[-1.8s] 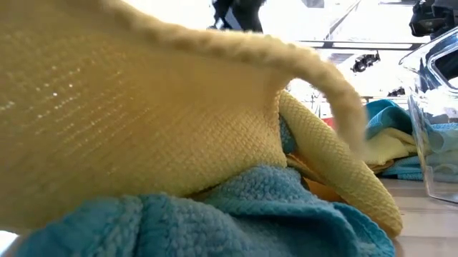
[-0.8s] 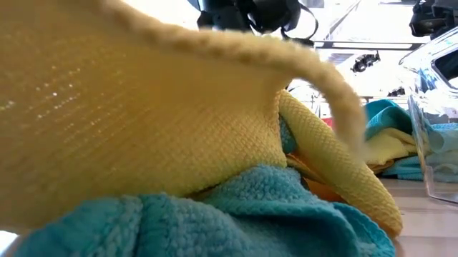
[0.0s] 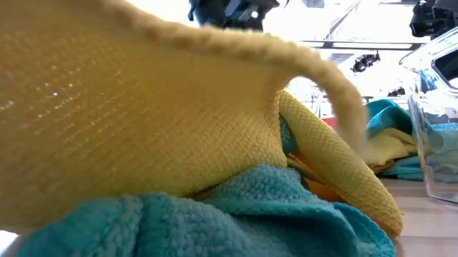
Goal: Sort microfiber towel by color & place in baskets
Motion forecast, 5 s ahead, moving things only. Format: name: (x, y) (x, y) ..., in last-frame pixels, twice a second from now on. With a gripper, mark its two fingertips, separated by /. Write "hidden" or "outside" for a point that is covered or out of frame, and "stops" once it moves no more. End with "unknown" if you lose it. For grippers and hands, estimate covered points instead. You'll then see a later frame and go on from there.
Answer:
robot's left gripper: (239, 91)/(246, 86) (239, 141)/(247, 138) (245, 124)/(253, 120) (250, 87)/(257, 82) (228, 19)/(232, 9) (191, 17)/(192, 11) (180, 36)/(180, 34) (139, 49)/(138, 47) (135, 62)/(134, 61) (143, 56)/(141, 52) (144, 55)/(143, 50)
robot's right gripper: (420, 90)/(420, 90) (417, 88)/(417, 88) (417, 88)/(417, 88) (417, 88)/(417, 88) (417, 88)/(417, 88) (413, 84)/(413, 84) (409, 79)/(409, 79) (415, 69)/(415, 69) (399, 74)/(405, 76) (381, 107)/(396, 109) (395, 120)/(396, 119)

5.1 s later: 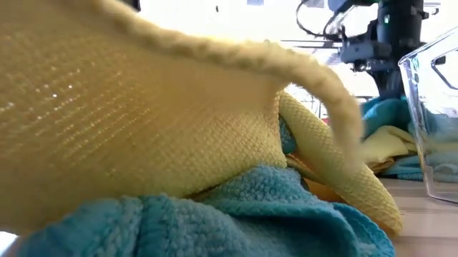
teal microfiber towel: (394, 121) (329, 71) (259, 55) (220, 51) (213, 51) (212, 52) (211, 54) (220, 55) (228, 61) hidden hidden
robot's left gripper: (145, 57)/(144, 52) (169, 37)/(168, 28) outside outside outside (222, 9)/outside (219, 9)/(219, 8) (229, 13)/(229, 13) (245, 27)/(245, 27) (207, 78)/(207, 78) (213, 125)/(213, 125)
robot's right gripper: (389, 111)/(391, 111) (328, 20)/(328, 20) (257, 10)/(257, 10) outside outside outside (241, 14)/(244, 18) (306, 31)/(309, 33) (373, 45)/(374, 46) (384, 61)/(384, 61) (387, 63)/(387, 63)

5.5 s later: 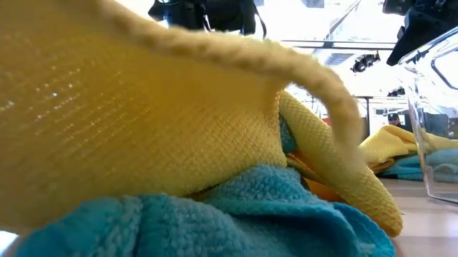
robot's left gripper: (218, 133)/(221, 133) (216, 123)/(227, 120) (214, 80)/(223, 74) (221, 77)/(220, 74) (206, 130)/(199, 131) (200, 145)/(192, 145) (200, 147)/(195, 147) (204, 146)/(200, 146) (215, 108)/(213, 106) (200, 79)/(197, 74) (178, 43)/(178, 36)
robot's right gripper: (390, 62)/(390, 62) (390, 62)/(390, 62) (390, 62)/(390, 62) (386, 63)/(386, 63) (377, 62)/(377, 63) (375, 62)/(375, 62) (374, 62)/(374, 62) (375, 63)/(375, 64) (375, 64)/(375, 64) (374, 64)/(375, 64) (369, 65)/(369, 65)

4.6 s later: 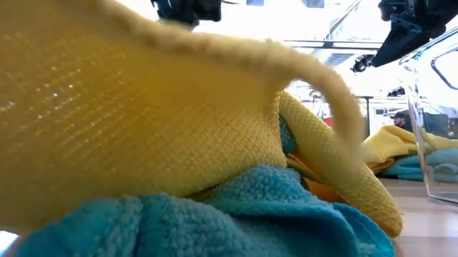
yellow microfiber towel: (397, 146) (397, 146) (397, 146) (397, 146) (397, 148) (398, 136) (394, 106) (394, 79) (416, 62) hidden hidden
robot's left gripper: (197, 70)/(196, 65) (177, 38)/(177, 30) (165, 34)/(165, 25) (158, 37)/(158, 28) (158, 37)/(158, 28) (159, 37)/(158, 28) (159, 37)/(158, 29) (159, 37)/(158, 29) (159, 37)/(158, 29) (158, 38)/(157, 29) (155, 43)/(154, 35)
robot's right gripper: (374, 64)/(374, 64) (368, 67)/(368, 67) (374, 92)/(374, 92) (379, 107)/(383, 109) (391, 132)/(398, 132) (407, 130)/(407, 130) (404, 39)/(404, 39) outside outside outside outside

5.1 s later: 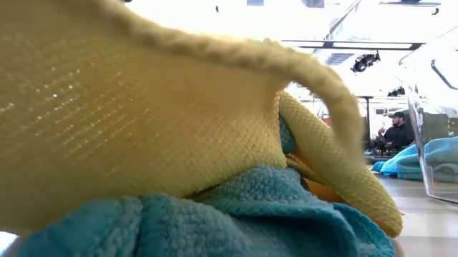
yellow microfiber towel: hidden (444, 75) (440, 93) (444, 125) (442, 141) (440, 143) (443, 133) stops
robot's left gripper: (155, 44)/(154, 35) (152, 47)/(151, 40) (153, 47)/(151, 40) (153, 47)/(151, 40) (153, 47)/(151, 40) (153, 47)/(151, 40) (153, 47)/(151, 40) (153, 46)/(152, 39) (160, 56)/(160, 50) (210, 56)/(215, 52) (235, 102)/(242, 100)
robot's right gripper: outside outside outside outside outside outside outside (405, 50)/(419, 54) (380, 70)/(387, 72) (390, 105)/(395, 108) (368, 105)/(370, 108)

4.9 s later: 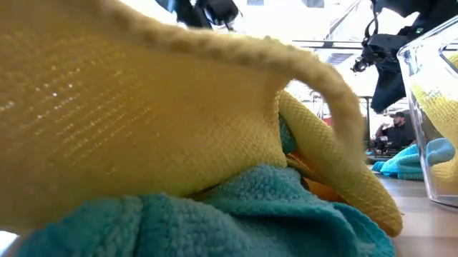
teal microfiber towel: hidden hidden hidden hidden (243, 54) (235, 25) (276, 64) hidden hidden hidden hidden
robot's left gripper: (235, 91)/(242, 88) (234, 137)/(241, 135) (240, 143)/(241, 143) (244, 88)/(244, 88) (243, 2)/(243, 2) outside (270, 14)/(270, 14) (302, 86)/(302, 86) (298, 132)/(298, 132) (291, 146)/(292, 146) (289, 144)/(297, 142)

